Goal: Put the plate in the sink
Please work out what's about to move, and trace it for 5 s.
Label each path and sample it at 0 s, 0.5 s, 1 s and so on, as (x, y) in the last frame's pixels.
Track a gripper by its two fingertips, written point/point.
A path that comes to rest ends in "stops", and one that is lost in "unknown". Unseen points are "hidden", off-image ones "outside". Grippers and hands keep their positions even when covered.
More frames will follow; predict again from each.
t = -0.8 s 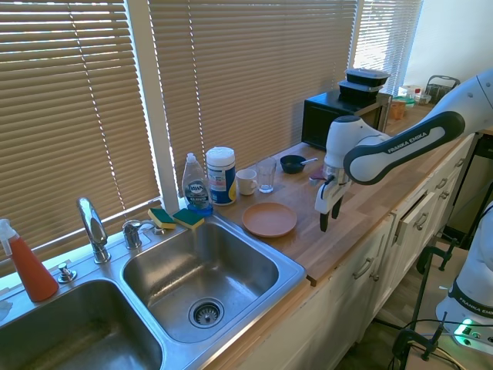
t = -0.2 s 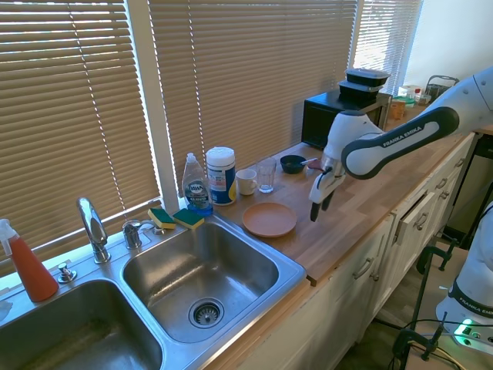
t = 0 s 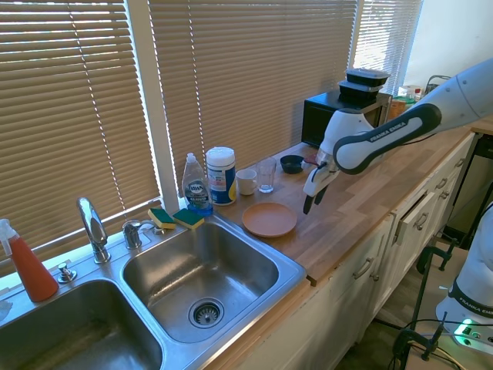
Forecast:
orange plate: (270, 220) (270, 220) (270, 220) (269, 220) (269, 220) (268, 222) (267, 224) (266, 226) (253, 223) (236, 229) (217, 250)
gripper: (316, 206)/(306, 216) (293, 202)/(284, 209) (283, 206)/(273, 212) (282, 212)/(273, 218) (281, 213)/(274, 217) (280, 215)/(276, 217) (277, 218)/(276, 218) (274, 219)/(274, 219) (264, 210)/(264, 210) (243, 222)/(243, 222) (233, 232)/(233, 232)

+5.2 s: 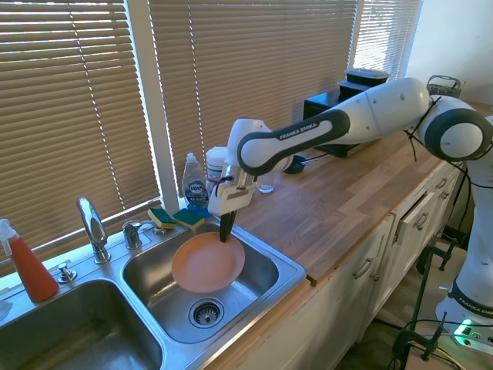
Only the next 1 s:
orange plate: (208, 262) (197, 300) (197, 312)
gripper: (222, 246)/(222, 246) (213, 278)/(213, 278) (213, 292)/(213, 292)

